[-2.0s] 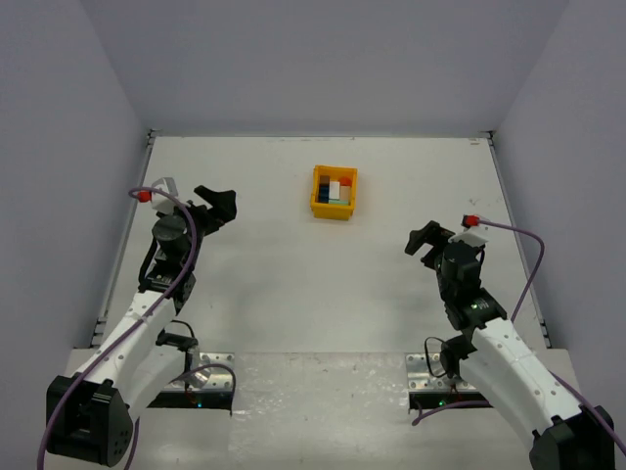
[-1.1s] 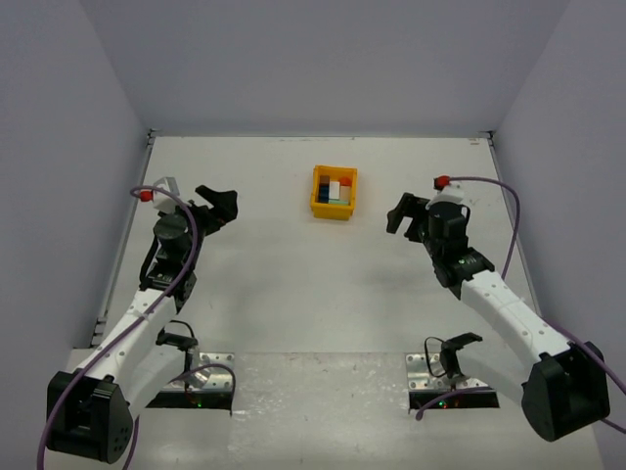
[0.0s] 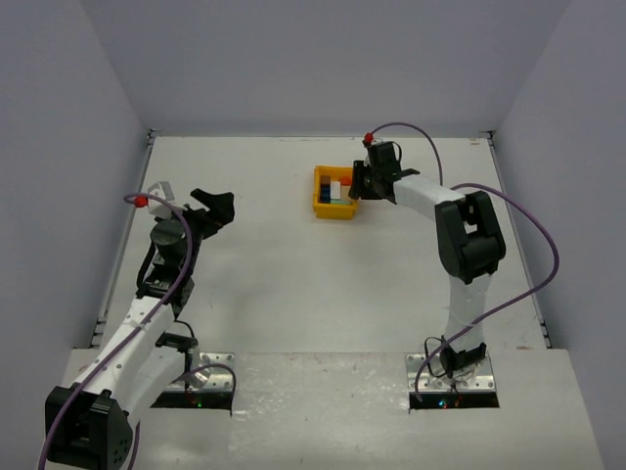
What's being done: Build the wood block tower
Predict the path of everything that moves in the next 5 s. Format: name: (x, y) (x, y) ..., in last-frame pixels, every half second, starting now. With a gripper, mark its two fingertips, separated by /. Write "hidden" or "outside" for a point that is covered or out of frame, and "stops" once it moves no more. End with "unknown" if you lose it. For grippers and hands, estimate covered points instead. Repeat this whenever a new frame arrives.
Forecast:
yellow plastic bin: (335, 192) (345, 204) (377, 231) (386, 219) (383, 220) (382, 224) (381, 224) (401, 242) (392, 238) (402, 215) (387, 186)
blue block: (325, 194) (338, 211) hidden hidden hidden hidden hidden hidden hidden (378, 258) (378, 258)
white block: (335, 190) (346, 201) hidden hidden hidden hidden hidden hidden (352, 310) stops
green rectangular block: (340, 202) (354, 211) hidden hidden hidden hidden hidden (387, 290) (364, 337) stops
green cylinder: hidden hidden hidden hidden hidden hidden hidden hidden hidden (348, 266) (346, 279)
small red cube: (346, 181) (352, 188) (366, 222) hidden hidden hidden hidden hidden hidden hidden hidden
tan wooden block: (346, 193) hidden hidden hidden hidden hidden hidden hidden hidden hidden (362, 244)
brown block: (326, 180) (332, 195) hidden hidden hidden hidden hidden hidden hidden hidden (375, 248)
robot's right gripper: (351, 192)/(360, 193) (365, 200)/(367, 200) (397, 214)/(398, 213) (395, 212)/(396, 211) (382, 214)/(382, 213) (381, 222)/(382, 220) (379, 221)/(379, 219) (392, 233)/(391, 232) (381, 231)/(380, 229) (406, 211)/(406, 210) (383, 182)/(384, 180)

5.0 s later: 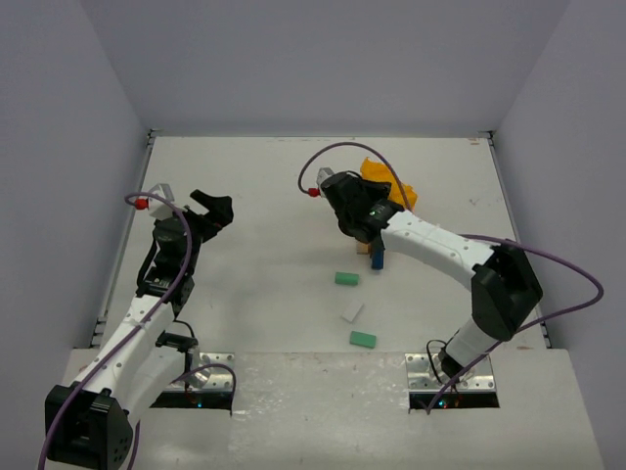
yellow plastic bin: (387, 186) (386, 143) (454, 150) (454, 160) stops
blue block: (378, 258) (378, 258) (378, 258) (378, 258) (378, 258) (378, 258) (378, 258) (378, 258) (380, 257) (399, 254) (404, 258)
green cylinder: (346, 279) (345, 293) stops
robot's left gripper: (201, 213)/(227, 198) (201, 213)/(228, 198) (203, 213)/(230, 199) (208, 211)/(235, 198) (210, 208)/(237, 195) (216, 204)/(243, 191) (221, 207)/(248, 194) stops
robot's right gripper: (387, 186)/(388, 185) (396, 144)/(398, 144) (470, 152)/(471, 152) (468, 165)/(471, 167) (453, 155)/(479, 170) (387, 166)/(420, 167) (361, 246)/(389, 242) (370, 257)/(385, 256) (374, 259)/(382, 259) (386, 248)/(394, 248) (399, 263)/(407, 264)

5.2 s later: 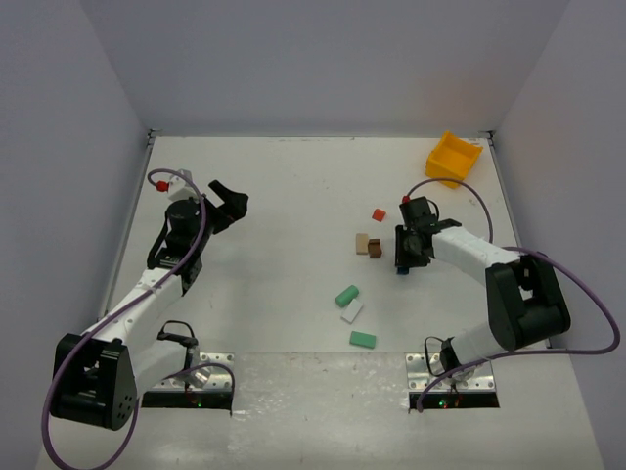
white block: (352, 310) (352, 310) (352, 310) (352, 310) hidden hidden hidden hidden hidden hidden (291, 298)
green cylinder: (346, 296) (346, 296) (346, 296) hidden hidden hidden hidden (357, 307) (366, 316) (371, 321) (372, 321)
robot's left gripper: (219, 208)/(246, 196) (219, 208)/(245, 196) (219, 207)/(246, 195) (220, 204)/(246, 194) (219, 204)/(245, 194) (219, 204)/(245, 195) (217, 207)/(243, 196) (209, 208)/(235, 195) (207, 209)/(234, 195) stops
robot's right gripper: (398, 264)/(406, 265) (395, 263)/(407, 264) (374, 260)/(406, 258) (352, 323)/(378, 303) (346, 327)/(368, 304) (346, 319)/(357, 308) (331, 325)/(342, 312) (289, 283)/(305, 275) (293, 277)/(311, 276) (286, 288)/(303, 288) (281, 294)/(303, 295)

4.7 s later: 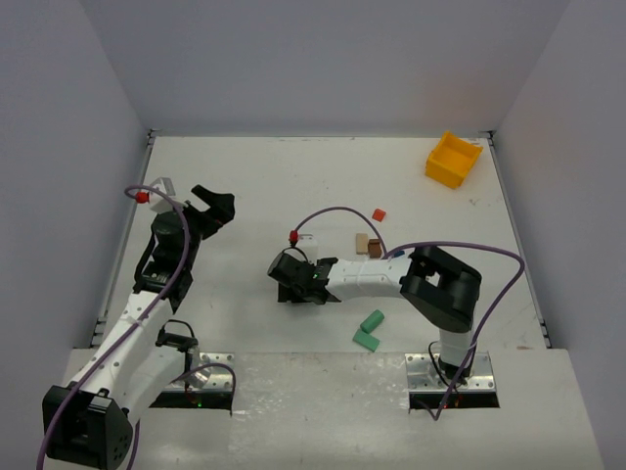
green rectangular block: (366, 340) (366, 340) (366, 340) (366, 340) (366, 340) hidden hidden (337, 304) (319, 238) hidden hidden
green cylinder: (372, 321) (372, 321) (372, 321) hidden hidden (373, 324) (374, 325) (380, 328) (388, 335) (394, 342) (394, 343)
robot's left gripper: (204, 210)/(230, 196) (202, 210)/(228, 195) (203, 210)/(229, 196) (204, 211)/(230, 197) (208, 212)/(234, 198) (212, 212)/(238, 200) (214, 212)/(240, 200) (213, 210)/(239, 198) (216, 211)/(243, 201) (232, 226)/(259, 221) (234, 232)/(261, 228)
robot's right gripper: (284, 292)/(302, 293) (275, 294)/(306, 295) (295, 303)/(327, 293) (355, 357)/(384, 341) (358, 355)/(377, 343) (352, 344)/(353, 343) (338, 340)/(355, 328) (340, 326)/(346, 322) (314, 237)/(315, 229) (335, 281)/(331, 275) (328, 284)/(324, 278)

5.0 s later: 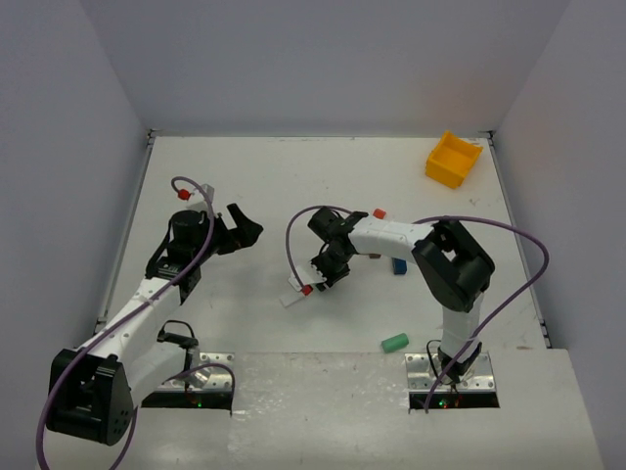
robot's left gripper: (234, 232)/(261, 228) (234, 232)/(262, 228) (233, 232)/(261, 228) (233, 232)/(261, 228) (233, 232)/(261, 228) (233, 232)/(261, 228) (233, 232)/(261, 229) (227, 220)/(255, 216) (228, 207)/(255, 202) (230, 212)/(257, 207) (228, 212)/(256, 206)
robot's right gripper: (328, 284)/(324, 278) (320, 280)/(316, 275) (316, 283)/(312, 278) (315, 287)/(311, 282) (315, 289)/(310, 283) (315, 292)/(309, 284) (316, 293)/(306, 280) (326, 293)/(309, 264) (316, 216)/(331, 183) (393, 228)/(425, 229) (388, 250)/(417, 254)

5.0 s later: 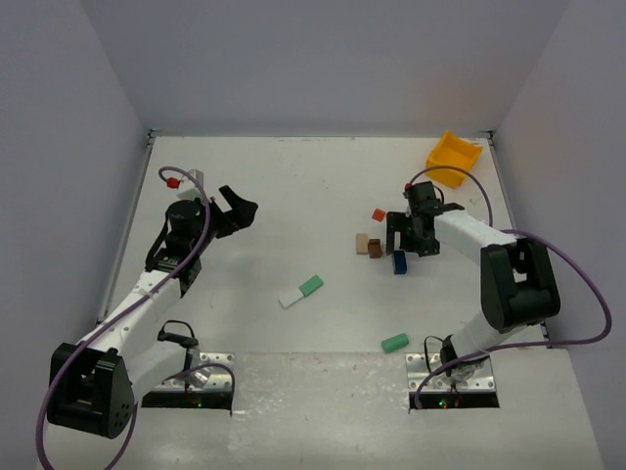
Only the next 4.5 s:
robot's left gripper: (228, 212)/(256, 205) (228, 212)/(256, 205) (228, 211)/(255, 204) (224, 211)/(252, 205) (216, 230)/(245, 220) (215, 233)/(244, 222) stops
robot's right gripper: (389, 252)/(417, 256) (395, 258)/(407, 260) (396, 260)/(404, 260) (340, 232)/(343, 224) (305, 276)/(301, 269) (302, 288)/(297, 281) (304, 293)/(300, 286) stops

